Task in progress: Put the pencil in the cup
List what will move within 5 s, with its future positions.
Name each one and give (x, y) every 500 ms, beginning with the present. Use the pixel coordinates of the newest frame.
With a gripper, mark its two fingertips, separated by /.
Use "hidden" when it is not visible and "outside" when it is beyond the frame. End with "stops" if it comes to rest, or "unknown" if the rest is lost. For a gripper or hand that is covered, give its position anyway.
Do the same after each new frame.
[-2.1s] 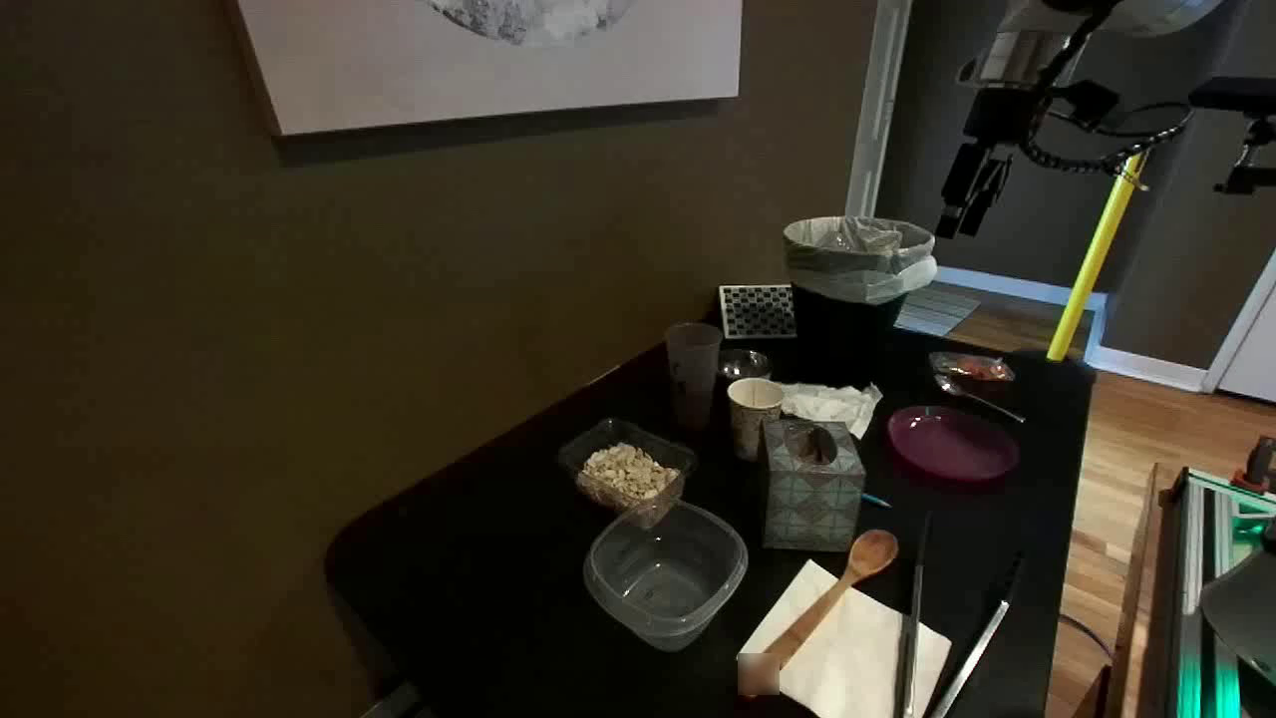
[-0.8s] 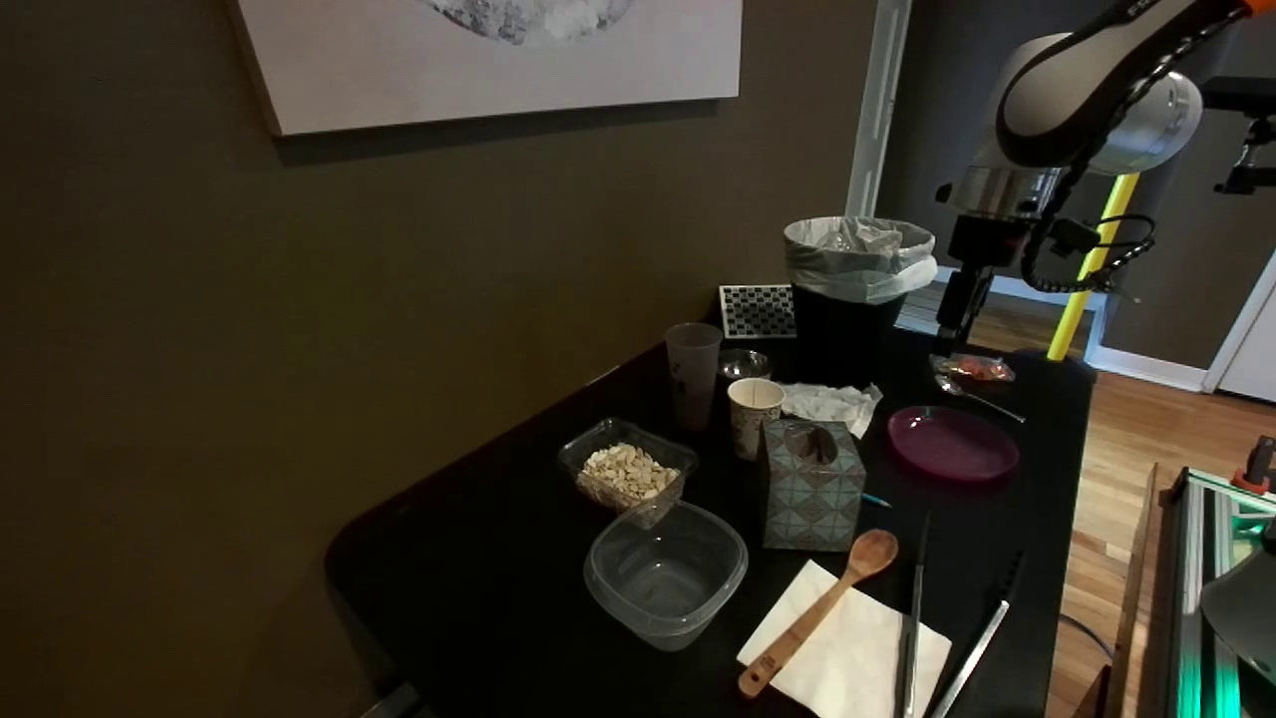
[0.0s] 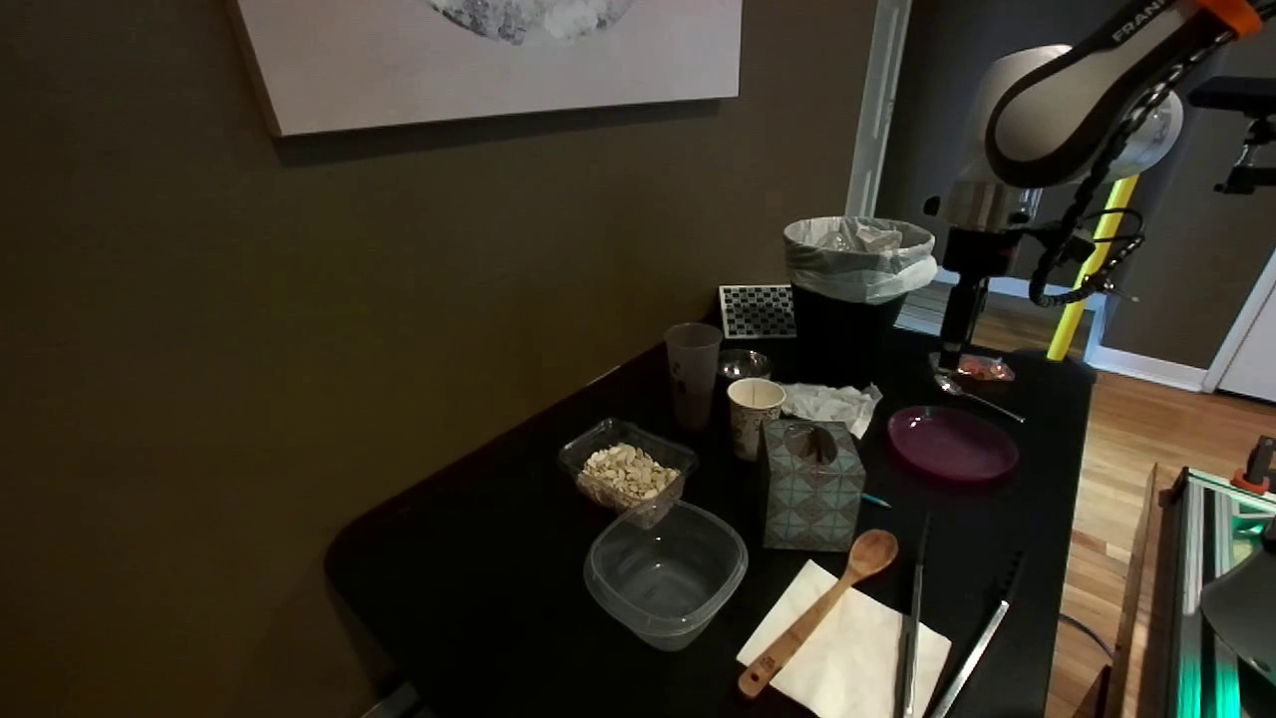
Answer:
gripper: (958, 349)/(948, 368) (929, 375)/(923, 395) (910, 394)/(908, 417) (924, 404)/(917, 425) (911, 418)/(890, 440) (872, 437)/(850, 458) (864, 455)/(842, 478) (857, 472)/(846, 484) stops

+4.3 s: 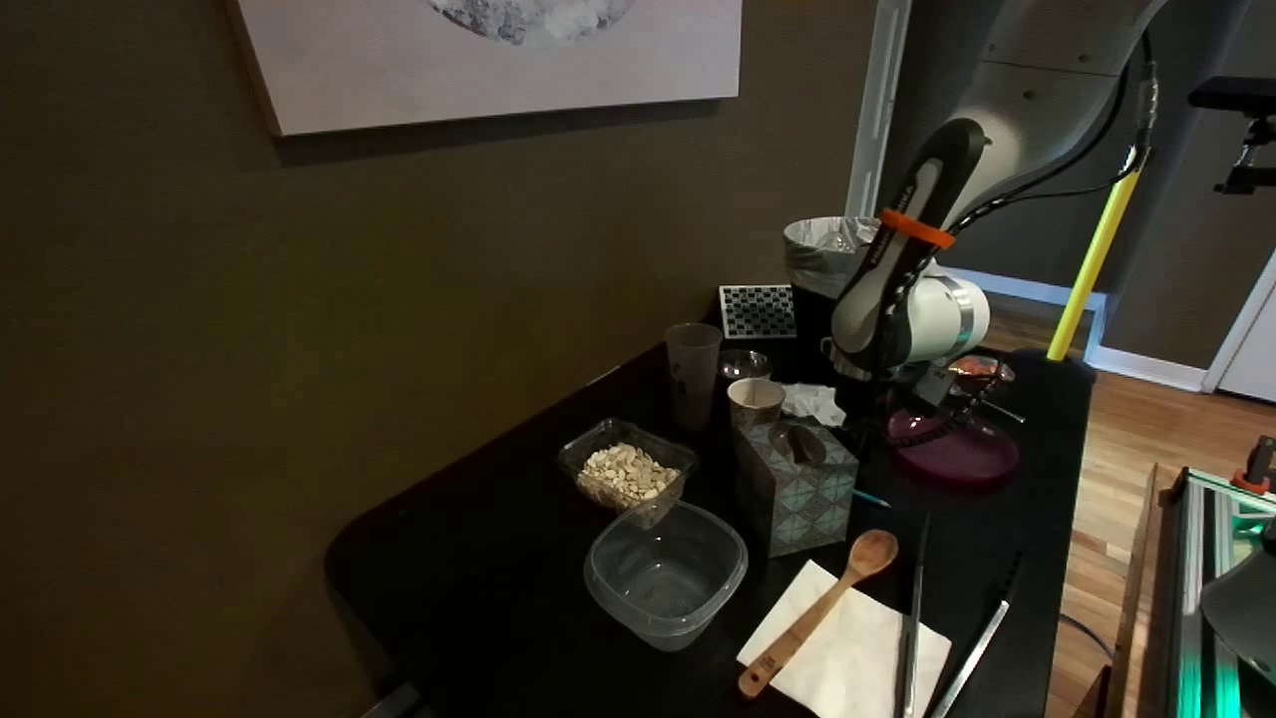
teal pencil: (841, 487) (843, 483) (844, 480) (846, 475) (858, 445) (869, 416) (877, 389) (857, 375) (838, 361) (821, 353) (809, 359)
gripper: (859, 463)/(841, 488) (859, 471)/(847, 492) (862, 471)/(848, 497) (858, 476)/(852, 487) (863, 472)/(861, 475) (896, 441)/(895, 444) (920, 378)/(920, 381) (900, 340)/(902, 343) (865, 333)/(869, 336) (835, 330)/(839, 333) (817, 336)/(822, 338)

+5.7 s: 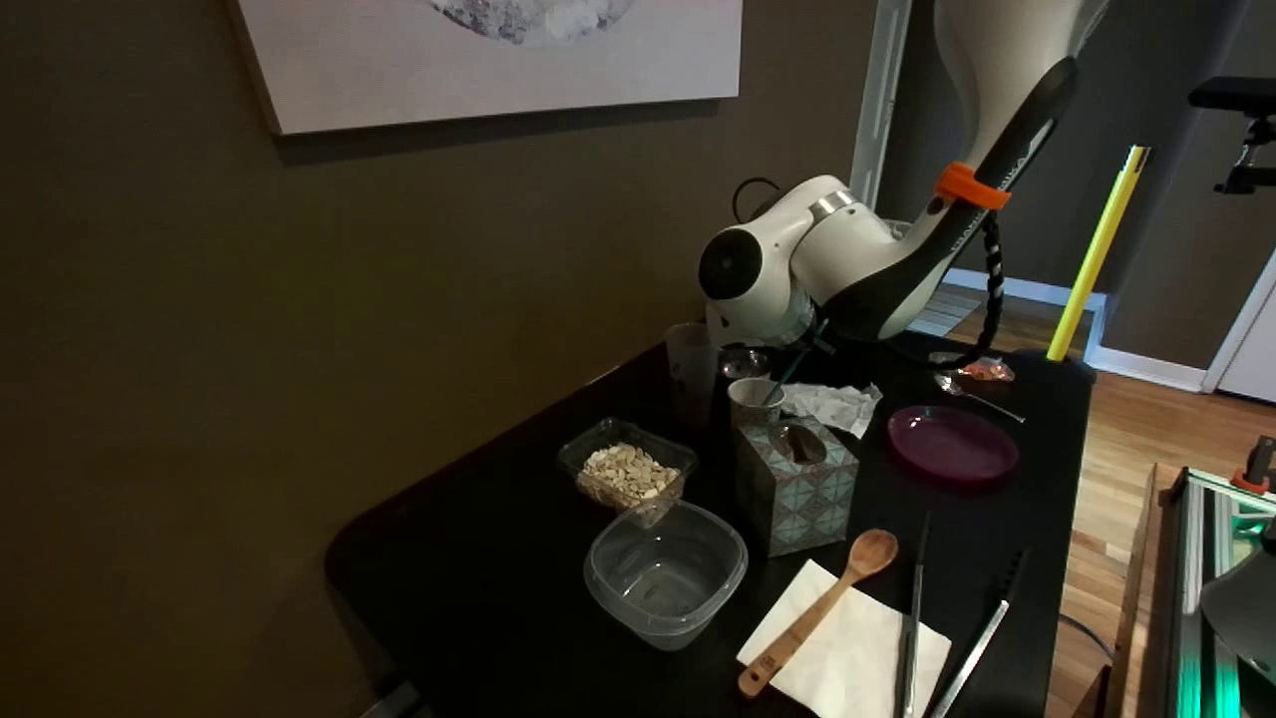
teal pencil: (792, 367) (783, 380) (774, 392) (768, 401) hidden hidden (766, 397) stops
gripper: (805, 341)/(809, 343) (793, 345)/(798, 347) (784, 354)/(789, 356) (781, 361)/(786, 363) (773, 363)/(788, 367) (755, 353)/(799, 367) (759, 322)/(811, 345) (784, 285)/(829, 318) (781, 262)/(811, 304) (783, 255)/(795, 299) (787, 268)/(781, 305)

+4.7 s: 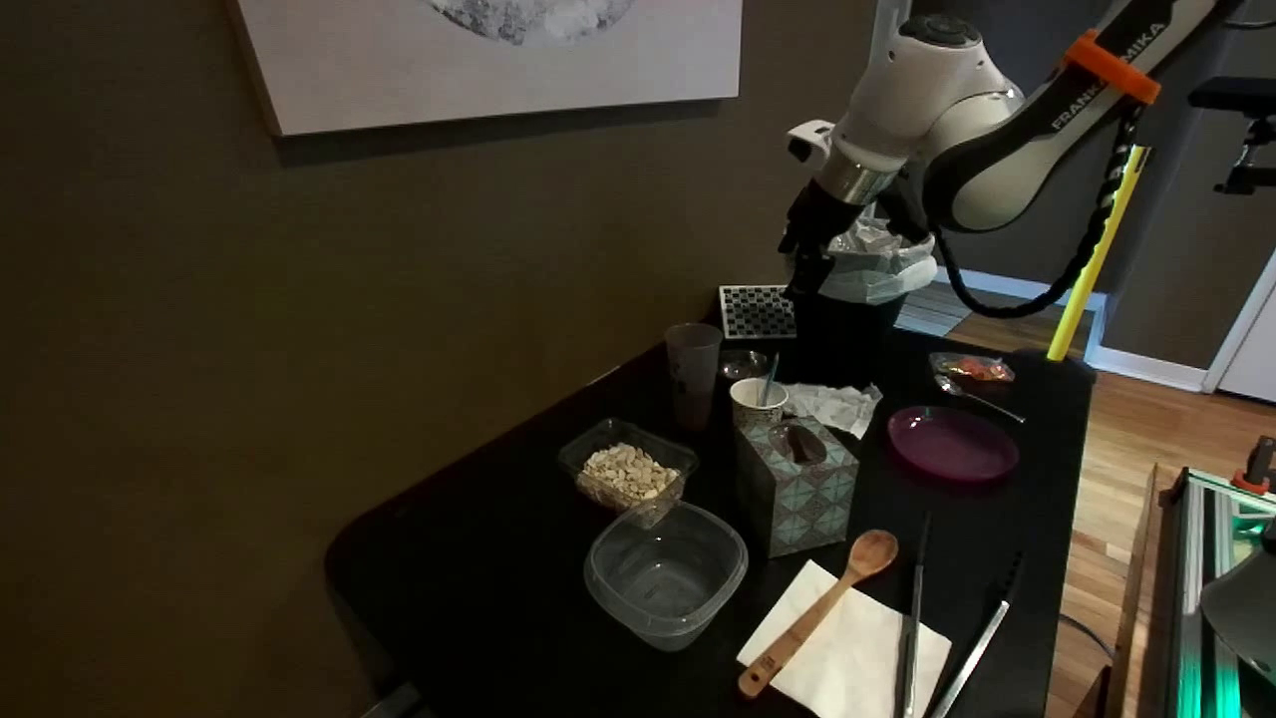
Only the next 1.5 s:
gripper: (782, 253)/(788, 297) (790, 286)/(778, 320) stops

